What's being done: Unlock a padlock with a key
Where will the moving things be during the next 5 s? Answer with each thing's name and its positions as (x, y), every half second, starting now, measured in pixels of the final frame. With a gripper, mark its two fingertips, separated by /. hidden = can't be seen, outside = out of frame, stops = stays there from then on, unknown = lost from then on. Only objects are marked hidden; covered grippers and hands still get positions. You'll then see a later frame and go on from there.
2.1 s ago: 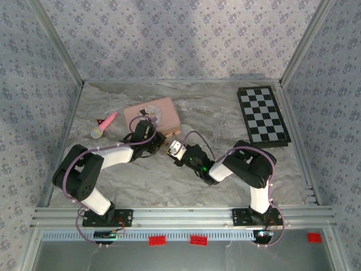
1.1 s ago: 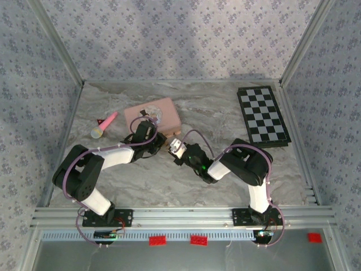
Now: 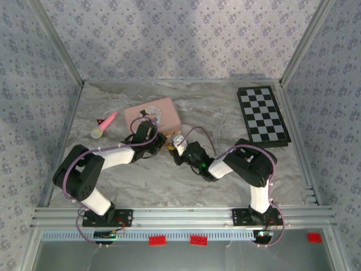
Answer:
pink box: (153, 121) (153, 121) (153, 121) (153, 120) (153, 120) (153, 120) (153, 120) (153, 120) (155, 120) (157, 119) (160, 119)
robot's left gripper: (165, 138)/(166, 136) (165, 138)/(166, 136) (165, 137)/(166, 136) (166, 137)/(167, 136) (165, 139)/(169, 133) (159, 145)/(165, 135) (136, 144)/(151, 133) (126, 134)/(142, 125) (131, 132)/(147, 124) (136, 131)/(152, 123) (141, 133)/(156, 124)
robot's right gripper: (169, 146)/(170, 145) (169, 146)/(169, 146) (170, 146)/(170, 146) (170, 146)/(170, 146) (170, 148)/(170, 148) (173, 148)/(173, 148) (174, 148)/(174, 148) (173, 150)/(173, 150) (172, 151)/(173, 152) (176, 145)/(179, 145) (173, 138)/(177, 137)

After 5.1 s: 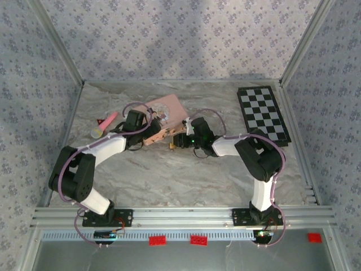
brass padlock: (171, 143) (173, 142) (173, 142) (173, 141) (173, 138) (174, 135) (180, 133) (189, 132) (199, 135) (213, 147) (221, 158)
small key: (172, 150) (172, 151) (172, 151) (172, 150) (172, 148) (172, 146) hidden hidden hidden hidden (223, 167)
robot's left gripper: (141, 133)/(156, 124) (144, 134)/(159, 125) (144, 134)/(159, 125) (145, 135)/(159, 125) (146, 137)/(160, 127) (148, 137)/(161, 127) (149, 137)/(162, 126) (148, 136)/(162, 126) (133, 138)/(149, 130) (118, 144)/(136, 137) (116, 147)/(134, 139)
robot's right gripper: (173, 139)/(176, 138) (172, 137)/(176, 137) (171, 137)/(174, 137) (170, 137)/(171, 137) (170, 136)/(171, 136) (174, 133)/(174, 133) (179, 127)/(179, 127) (189, 123)/(189, 123) (198, 131)/(198, 131) (215, 147)/(215, 147) (223, 156)/(224, 156)

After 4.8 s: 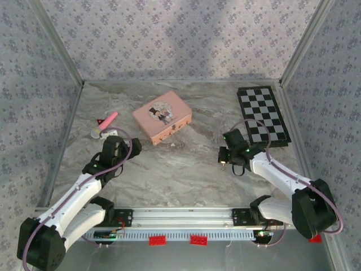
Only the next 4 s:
robot's left gripper: (116, 146)/(134, 138) (115, 147)/(133, 139) (114, 147)/(132, 139) (111, 146)/(130, 138) (95, 136)/(115, 127) (94, 132)/(114, 126) (93, 132)/(113, 128) (96, 130)/(115, 126) (96, 130)/(116, 126)
robot's right gripper: (223, 154)/(223, 154) (218, 158)/(219, 158) (216, 157)/(218, 157) (215, 152)/(221, 153) (220, 127)/(230, 126) (238, 129)/(251, 129) (244, 129)/(258, 129) (242, 129)/(256, 129) (240, 129)/(259, 129)

